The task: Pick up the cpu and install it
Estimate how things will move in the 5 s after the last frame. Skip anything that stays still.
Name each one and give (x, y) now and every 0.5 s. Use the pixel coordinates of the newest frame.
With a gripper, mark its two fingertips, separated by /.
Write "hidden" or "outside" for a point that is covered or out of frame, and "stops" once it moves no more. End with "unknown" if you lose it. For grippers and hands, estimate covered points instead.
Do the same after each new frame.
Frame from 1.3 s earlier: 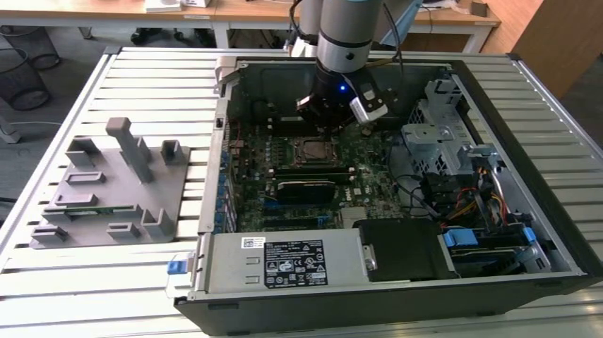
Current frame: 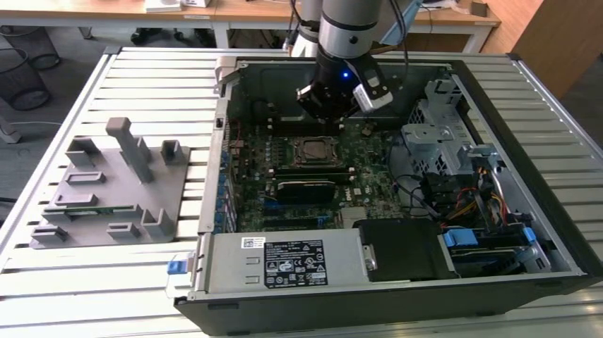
gripper: (326, 136)/(325, 136) (327, 141)/(326, 141) (327, 145)/(327, 145) (328, 145)/(327, 145) (327, 151)/(327, 151) (325, 158)/(325, 158) (319, 159)/(319, 159) (316, 162)/(316, 162) (314, 163)/(314, 163) (313, 166)/(313, 166) (311, 167)/(311, 167)

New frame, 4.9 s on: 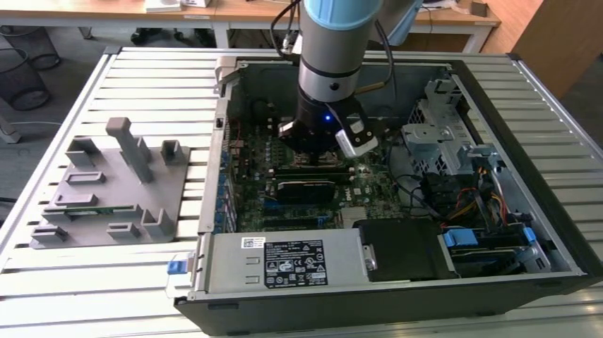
gripper: (312, 167)/(311, 167) (308, 168)/(307, 168) (306, 170)/(305, 170) (305, 171)/(304, 171) (302, 173)/(301, 173) (299, 173)/(298, 173) (298, 173)/(298, 173) (297, 174)/(296, 174) stops

